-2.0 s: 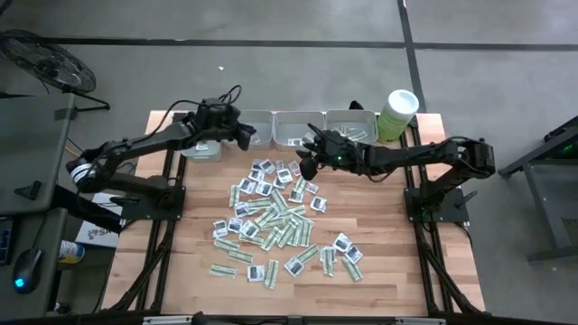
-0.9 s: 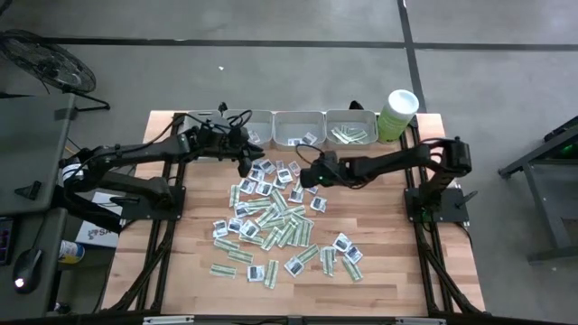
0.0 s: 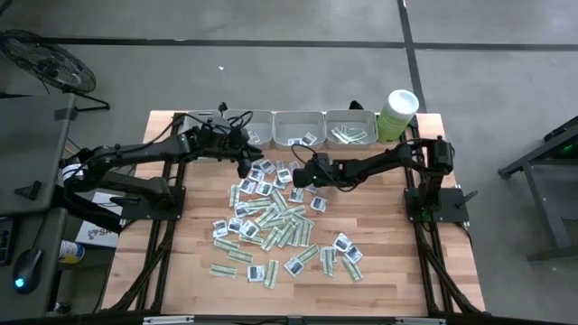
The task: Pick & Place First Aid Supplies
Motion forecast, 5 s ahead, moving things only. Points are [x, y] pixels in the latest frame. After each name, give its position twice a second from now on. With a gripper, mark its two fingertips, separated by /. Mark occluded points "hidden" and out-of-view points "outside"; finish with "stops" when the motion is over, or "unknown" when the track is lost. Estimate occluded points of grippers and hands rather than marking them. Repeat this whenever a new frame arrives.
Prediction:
green-and-white wrapped bandage: [300, 185] [298, 183] [296, 182] [306, 170] [320, 156] [332, 144] [339, 137] [344, 132] stops
robot's right gripper: [299, 178]/[307, 178] [303, 178]/[304, 178] [299, 176]/[299, 176] [302, 164]/[302, 164] [331, 139]/[331, 139] [349, 128]/[349, 128] [352, 127]/[352, 127] [348, 120]/[348, 120] [345, 123]/[345, 123] [339, 126]/[345, 127] [326, 133]/[332, 130]

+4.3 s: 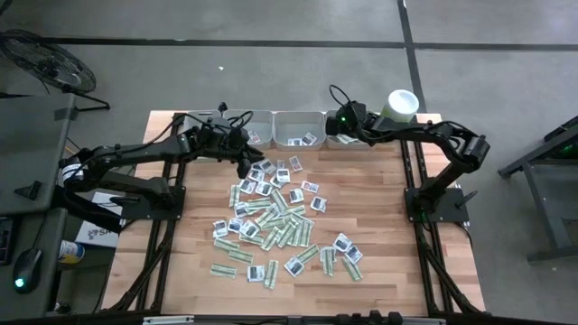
robot's right gripper: [342, 124]/[345, 125] [333, 128]/[340, 127] [313, 150]/[317, 144] [314, 169]/[320, 167] [314, 182]/[320, 181] [315, 182]/[321, 181] [315, 187]/[318, 182] [311, 189]/[313, 182] [314, 190]/[315, 183] [315, 193]/[316, 186] [318, 194]/[318, 193]

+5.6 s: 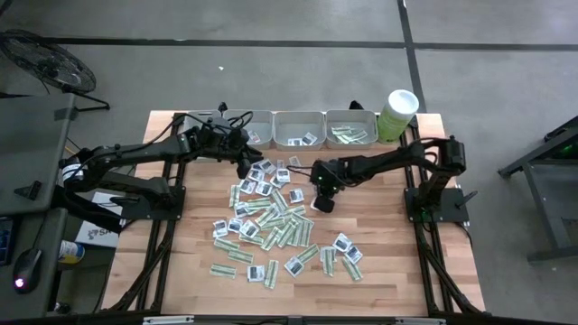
small white ointment packet: [312, 183] [314, 178] [318, 162] [310, 138] [301, 126] [286, 125] [275, 125] [267, 126] [262, 126] [258, 127] [257, 127]
robot's left gripper: [262, 155]/[264, 158] [263, 155]/[264, 158] [266, 142]/[267, 146] [264, 129]/[267, 133] [262, 126]/[265, 129] [254, 122]/[257, 126] [245, 128]/[248, 131] [258, 124]/[262, 130] [256, 122]/[263, 131] [259, 119]/[265, 127] [260, 121]/[264, 126]
robot's right gripper: [319, 192]/[319, 192] [316, 187]/[316, 187] [314, 165]/[314, 165] [310, 141]/[310, 141] [297, 130]/[297, 130] [282, 131]/[282, 131] [268, 131]/[268, 131] [266, 130]/[266, 130] [263, 129]/[263, 129] stops

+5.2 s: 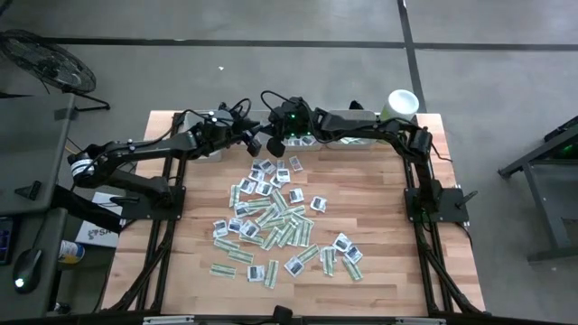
small white ointment packet: [257, 127] [256, 128] [250, 130] [248, 133] stops
robot's left gripper: [260, 123]/[262, 126] [261, 126]/[261, 126] [250, 125]/[250, 125] [248, 132]/[248, 132] [247, 134]/[248, 135] [247, 130]/[250, 132] [258, 141]/[260, 143] [259, 144]/[260, 146] [250, 139]/[251, 141] [244, 138]/[245, 141] [243, 141]/[244, 144]
robot's right gripper: [261, 131]/[261, 131] [262, 133]/[262, 132] [270, 131]/[274, 123] [284, 132]/[289, 124] [288, 138]/[292, 130] [291, 152]/[294, 143] [299, 175]/[298, 166] stops

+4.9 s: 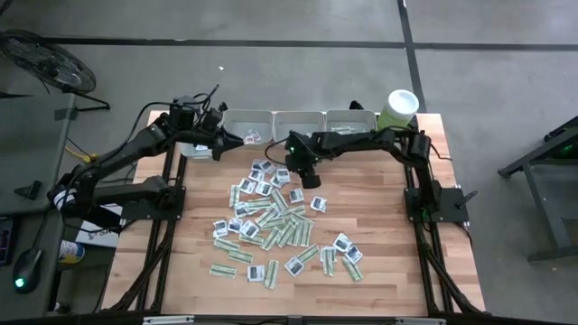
small white ointment packet: hidden hidden hidden [279, 177] [273, 183] [267, 184] [264, 184] [261, 180] [257, 175] [256, 170] [253, 159]
robot's left gripper: [243, 141]/[244, 144] [243, 141]/[243, 144] [243, 142]/[244, 144] [243, 141]/[244, 144] [252, 149]/[252, 153] [257, 158]/[254, 163] [254, 170]/[251, 175] [254, 166]/[251, 171] [253, 169]/[249, 174] [250, 172]/[246, 177] [257, 160]/[254, 166]
robot's right gripper: [298, 174]/[296, 166] [303, 180]/[302, 173] [309, 183]/[309, 181] [304, 191]/[304, 191] [278, 187]/[278, 187] [269, 182]/[269, 182] [269, 182]/[269, 182] [265, 178]/[265, 178] [264, 169]/[264, 169] [262, 161]/[262, 161] [256, 154]/[256, 154]

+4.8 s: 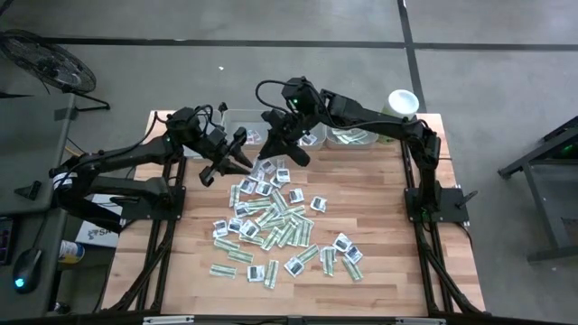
small white ointment packet: [256, 165] [250, 150] [259, 133] [258, 127] [258, 128] [259, 129] [259, 129] [258, 125] [250, 121] [247, 133] [247, 136]
robot's left gripper: [254, 166]/[251, 171] [258, 160]/[255, 165] [263, 138]/[263, 144] [263, 140]/[263, 145] [263, 132]/[263, 137] [262, 128]/[263, 134] [263, 130]/[263, 131] [259, 125]/[259, 125] [250, 122]/[250, 122] [249, 131]/[249, 131] [247, 131]/[249, 132]
robot's right gripper: [260, 158]/[260, 158] [255, 146]/[255, 146] [266, 126]/[266, 126] [265, 122]/[265, 122] [266, 123]/[266, 123] [267, 125]/[267, 125] [268, 126]/[268, 126] [274, 118]/[278, 112] [297, 117]/[304, 109] [302, 117]/[309, 109] [303, 119]/[309, 111]

